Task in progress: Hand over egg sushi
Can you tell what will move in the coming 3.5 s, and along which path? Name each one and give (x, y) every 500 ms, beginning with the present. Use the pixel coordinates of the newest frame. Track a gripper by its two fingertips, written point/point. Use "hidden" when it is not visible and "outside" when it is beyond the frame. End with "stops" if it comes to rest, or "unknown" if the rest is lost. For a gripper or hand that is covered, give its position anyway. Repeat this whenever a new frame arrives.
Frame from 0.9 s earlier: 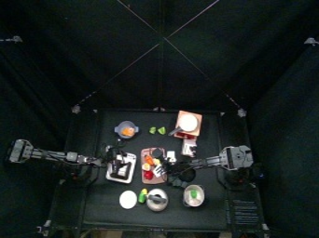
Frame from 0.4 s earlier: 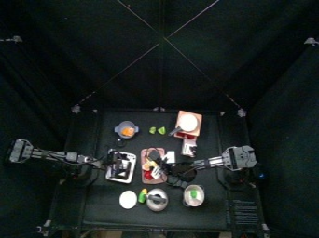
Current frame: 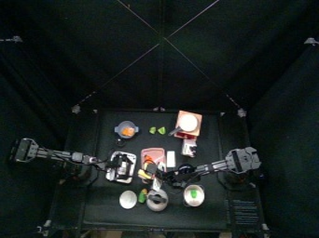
yellow egg sushi: (145, 174) (147, 176) (153, 175) (153, 175) (152, 174) (150, 175) stops
left gripper: (126, 173)/(128, 163) (128, 176)/(130, 165) (130, 173)/(133, 162) (129, 175)/(132, 164) (129, 175)/(131, 163) (133, 177)/(135, 166) (141, 179)/(144, 168) (143, 181)/(146, 170)
right gripper: (146, 178)/(149, 172) (148, 179)/(151, 174) (153, 178)/(156, 173) (153, 178)/(156, 173) (153, 178)/(155, 172) stops

